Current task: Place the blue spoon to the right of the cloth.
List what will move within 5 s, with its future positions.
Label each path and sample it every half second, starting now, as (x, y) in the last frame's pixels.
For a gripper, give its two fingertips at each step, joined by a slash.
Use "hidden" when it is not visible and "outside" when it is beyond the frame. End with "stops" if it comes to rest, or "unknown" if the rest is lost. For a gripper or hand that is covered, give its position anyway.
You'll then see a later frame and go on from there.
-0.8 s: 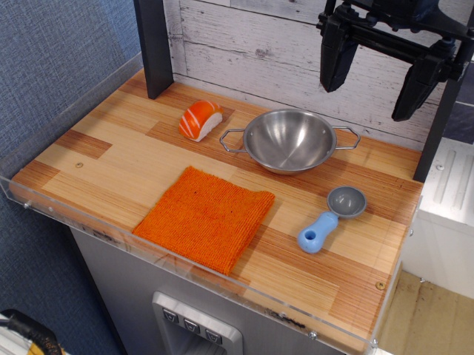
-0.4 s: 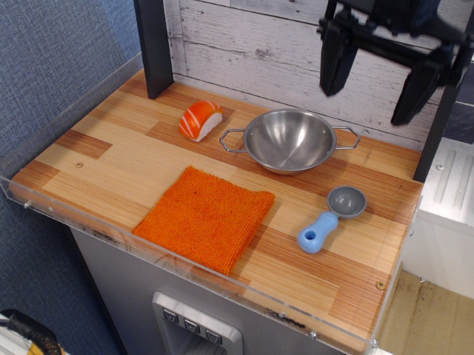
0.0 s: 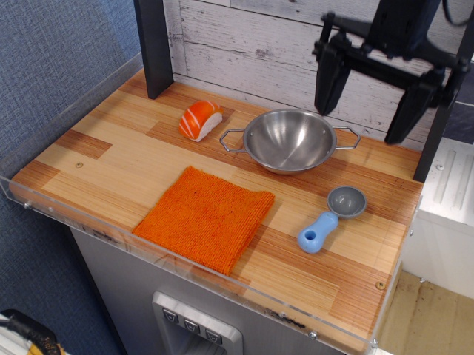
blue-handled spoon with grey scoop: (333, 217) (333, 217) (333, 217) (333, 217) (333, 217) (333, 217) (333, 217) (334, 219) (337, 222) (347, 183) (289, 145)
black robot gripper: (322, 114)/(390, 143) (304, 147)/(368, 179) (285, 179)/(346, 215) (287, 201)/(345, 239) (304, 211)/(360, 248) (306, 214)/(361, 250) (294, 219)/(347, 251) (294, 226)/(339, 253) (307, 234)/(338, 254) (319, 199)/(347, 214) (263, 161)/(292, 174)

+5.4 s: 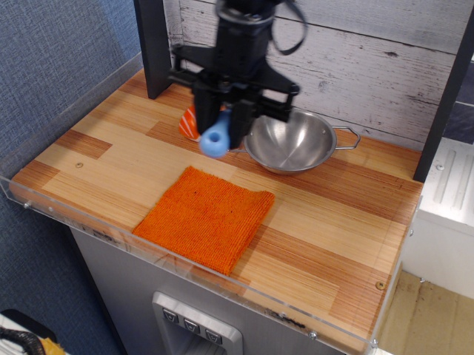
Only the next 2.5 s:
blue-handled spoon with grey scoop: (229, 119) (172, 112) (134, 121) (122, 150) (114, 166) (113, 169)
black robot gripper: (205, 136)/(233, 147) (151, 130)/(178, 138) (113, 138)/(139, 145) (101, 167)/(126, 175) (93, 183)/(116, 190) (85, 187)/(115, 194)

